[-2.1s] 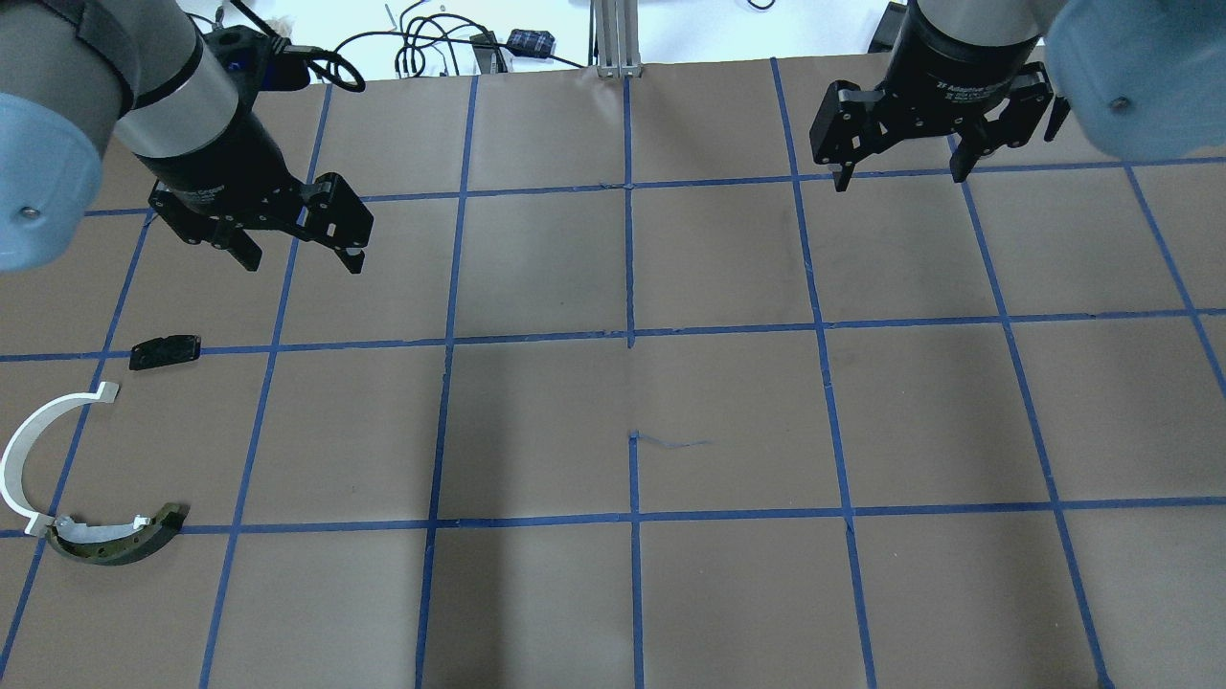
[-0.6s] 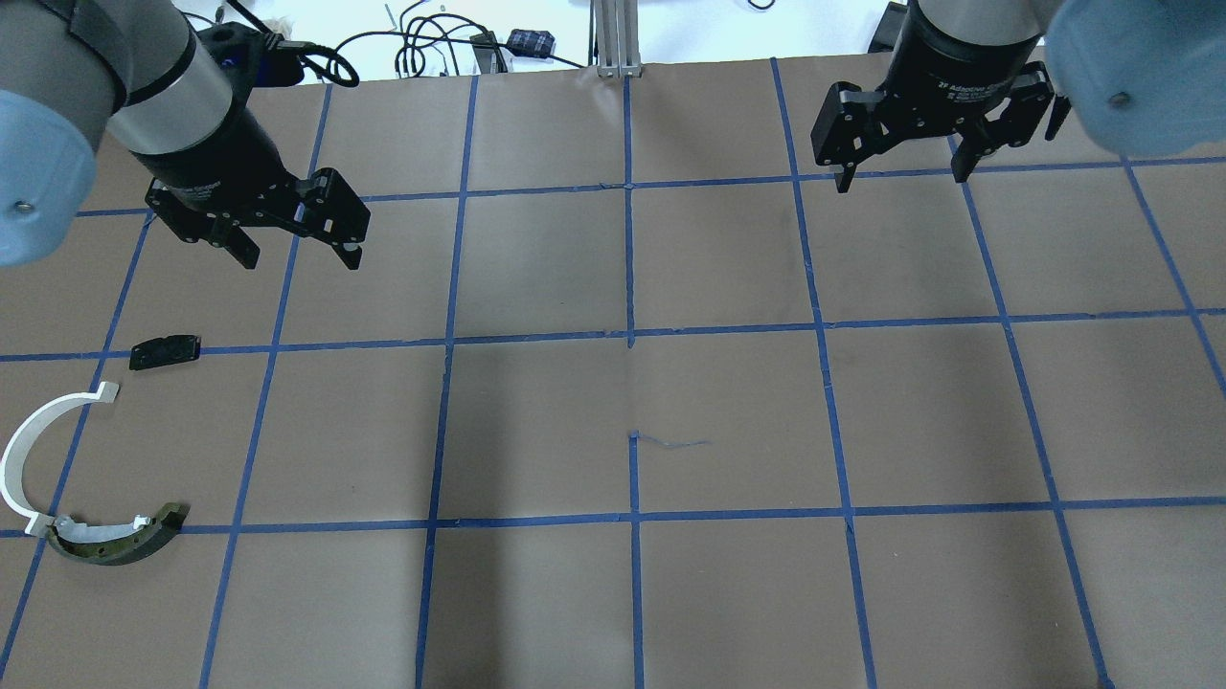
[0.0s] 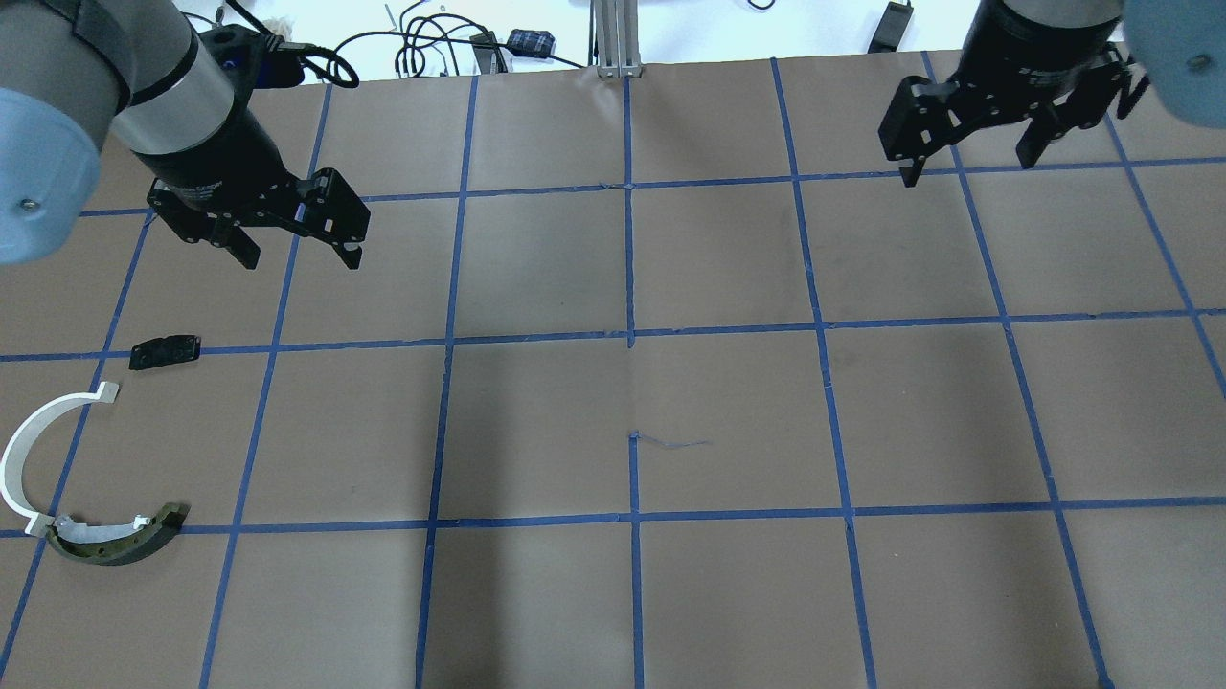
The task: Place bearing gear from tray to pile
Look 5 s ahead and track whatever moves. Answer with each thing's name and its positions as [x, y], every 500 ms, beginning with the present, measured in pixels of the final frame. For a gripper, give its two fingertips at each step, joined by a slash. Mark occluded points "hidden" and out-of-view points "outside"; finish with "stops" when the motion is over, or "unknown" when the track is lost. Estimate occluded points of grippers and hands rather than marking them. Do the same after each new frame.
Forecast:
robot's left gripper: [263, 267]/[356, 266] [259, 261]/[353, 262] [248, 263]/[342, 262] [242, 267]/[336, 265] [242, 271]/[336, 269] [249, 274]/[342, 273] [253, 271]/[346, 269] [253, 268]/[346, 267] [251, 264]/[344, 262] [246, 255]/[339, 252] [243, 250]/[336, 247]
robot's right gripper: [912, 178]/[1020, 159] [1161, 194]/outside outside outside outside outside outside outside outside outside outside

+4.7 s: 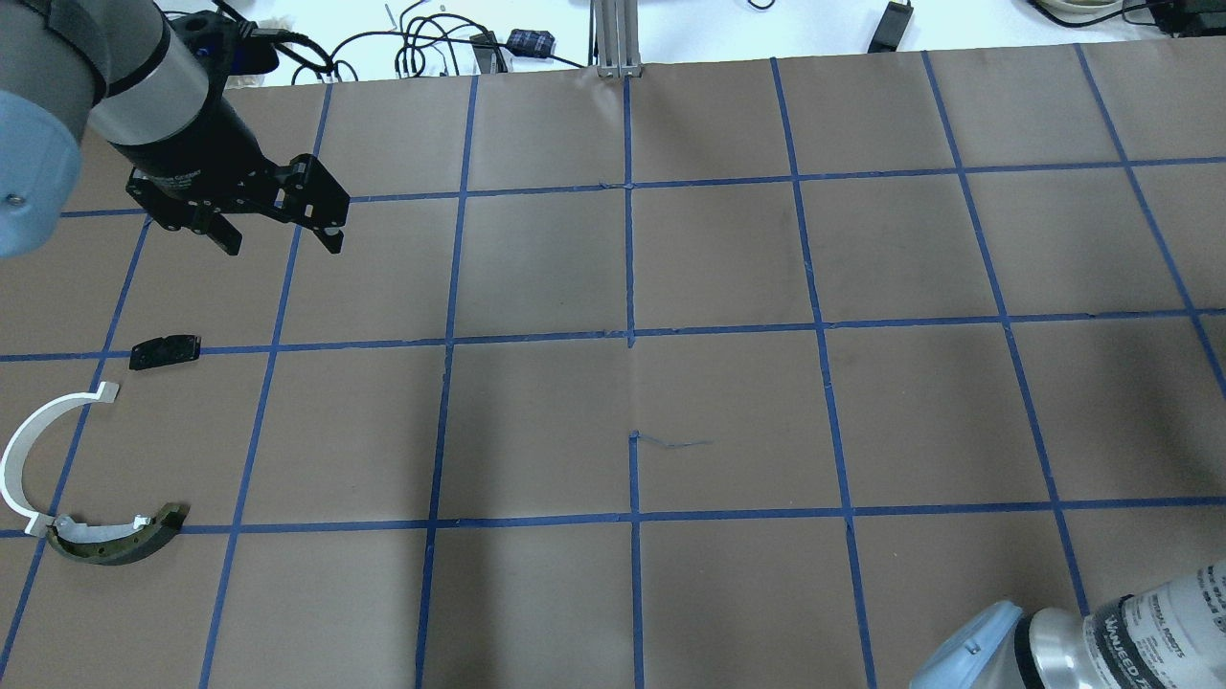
small black bearing gear: hidden hidden hidden [1059, 245] [748, 281] [648, 312] [634, 345] stops
robot's left gripper: [245, 252]/[337, 250] [245, 250]/[338, 248] [244, 248]/[338, 245] [238, 247]/[332, 244] [238, 247]/[332, 245] [238, 248]/[332, 245] [241, 246]/[335, 243] [276, 251]/[363, 247] [430, 252]/[506, 252] [555, 289]/[622, 294] [594, 325]/[657, 331]
robot's right gripper: outside outside outside [1011, 243]/[1033, 239] [720, 283]/[741, 282] [633, 319]/[652, 319] [634, 310]/[681, 306] [770, 250]/[853, 234] [1138, 241]/outside outside outside

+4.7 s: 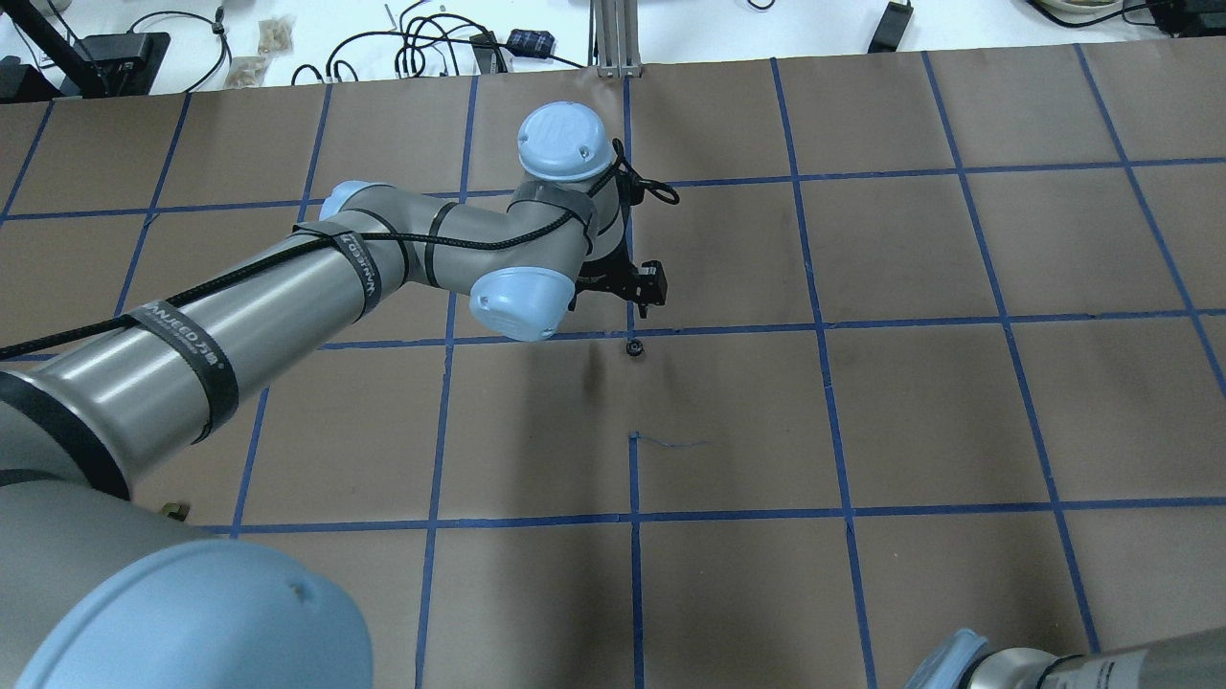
small black bearing gear: [634, 348] [634, 348] [634, 348] [634, 348] [614, 314] [445, 238] [331, 294] [218, 351] [107, 406] [111, 414] [115, 423]
small black bearing gear: hidden hidden hidden hidden hidden hidden hidden hidden [938, 255] [814, 274] [690, 294]
robot's left gripper: [574, 306]/[640, 312] [599, 332]/[663, 338] [603, 342]/[662, 348] [620, 347]/[648, 350] [614, 323]/[631, 325] [433, 241]/[451, 242] [216, 283]/[233, 284] [120, 363]/[137, 363] [104, 413]/[120, 412] [113, 425]/[129, 424] [88, 401]/[142, 399]
robot's right gripper: outside outside outside outside outside outside outside [1204, 276]/outside [922, 257]/[949, 261] [669, 271]/[690, 276] [628, 293]/[647, 297]

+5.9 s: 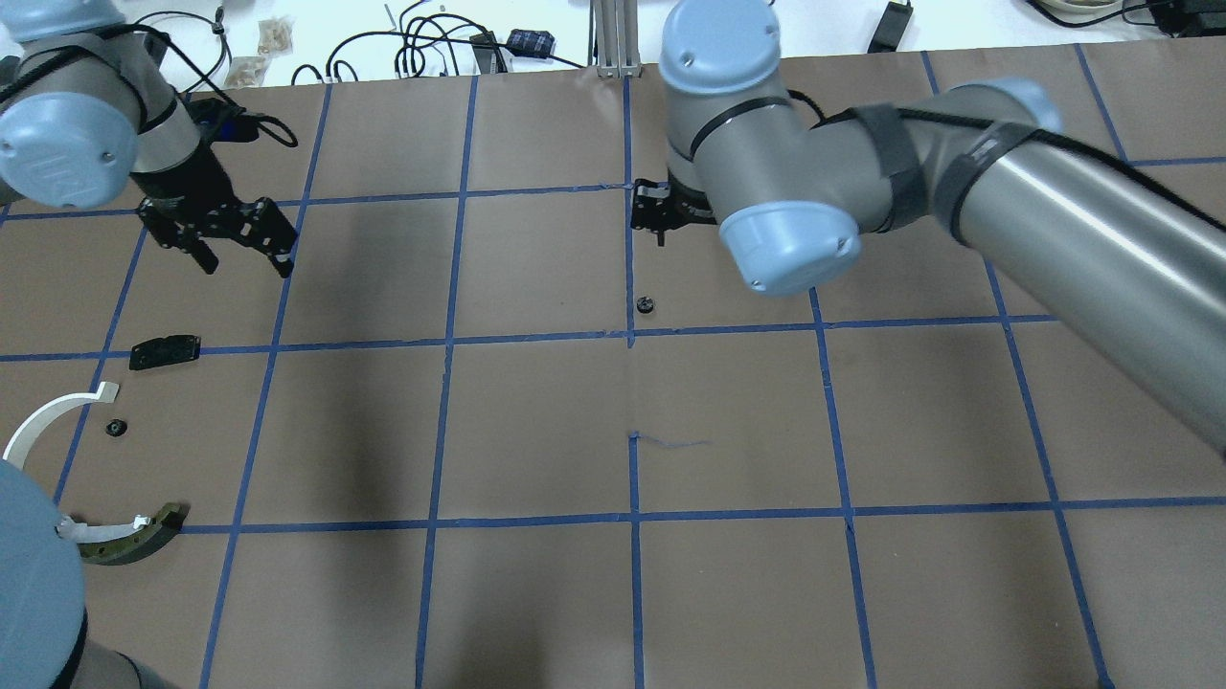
small black bearing gear: [646, 304] [646, 304] [646, 304] [646, 304] [646, 304] [645, 302] [643, 299] [586, 273] [404, 255] [229, 304] [132, 381]
robot's left gripper: [219, 274]/[288, 277] [406, 246]/[473, 251] [535, 269]/[599, 281] [597, 290]/[658, 303] [611, 307]/[672, 320] [622, 309]/[664, 319] [636, 310]/[653, 314] [587, 274]/[604, 277] [388, 240]/[404, 242] [212, 312]/[228, 314] [118, 391]/[134, 392]
robot's right gripper: [670, 243]/[749, 248] [834, 183]/[929, 182] [862, 171]/[966, 173] [864, 148]/[971, 151] [863, 152]/[971, 155] [854, 135]/[959, 138] [849, 144]/[954, 149] [854, 184]/[960, 188] [855, 192]/[961, 197] [857, 182]/[963, 187] [858, 180]/[964, 186]

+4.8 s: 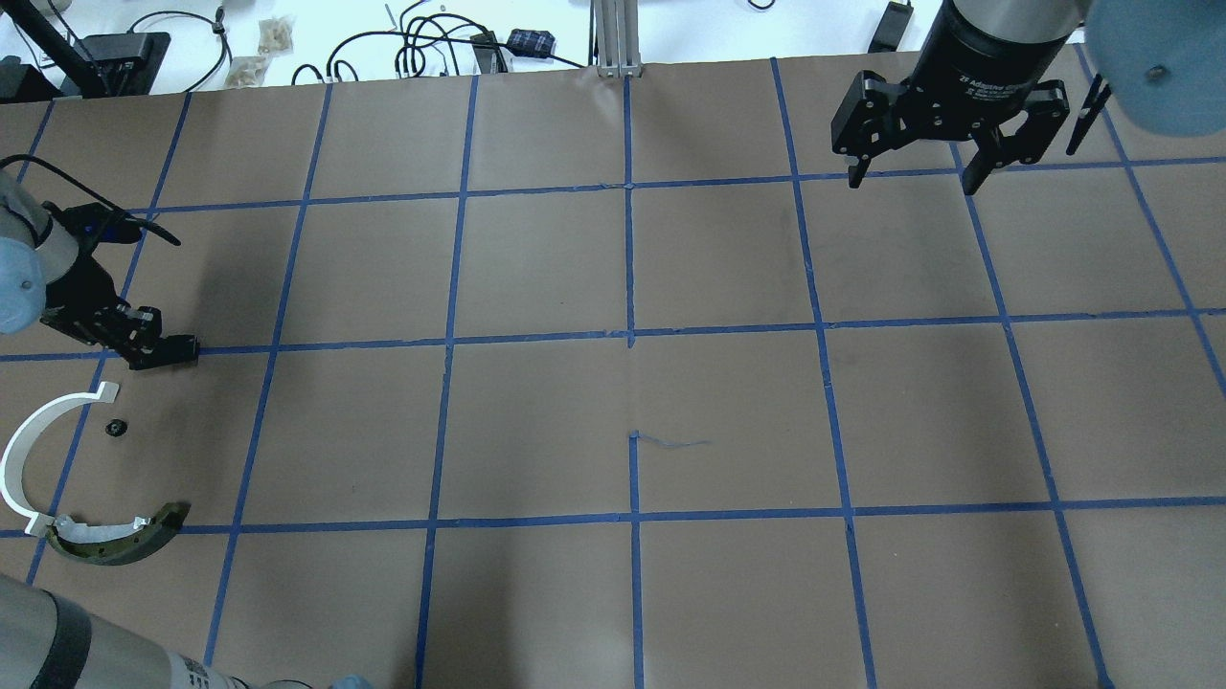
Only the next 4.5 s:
small black bearing gear: [146, 360] [116, 410] [121, 420] [128, 425] [142, 431] stops
robot's left gripper: [140, 364]/[157, 365] [112, 419]/[128, 418] [115, 427]/[132, 427] [116, 433]/[132, 432] [84, 427]/[139, 425] [73, 329]/[144, 326] [132, 200]/[218, 205] [253, 193]/[342, 199] [280, 245]/[367, 253] [263, 253]/[352, 261]

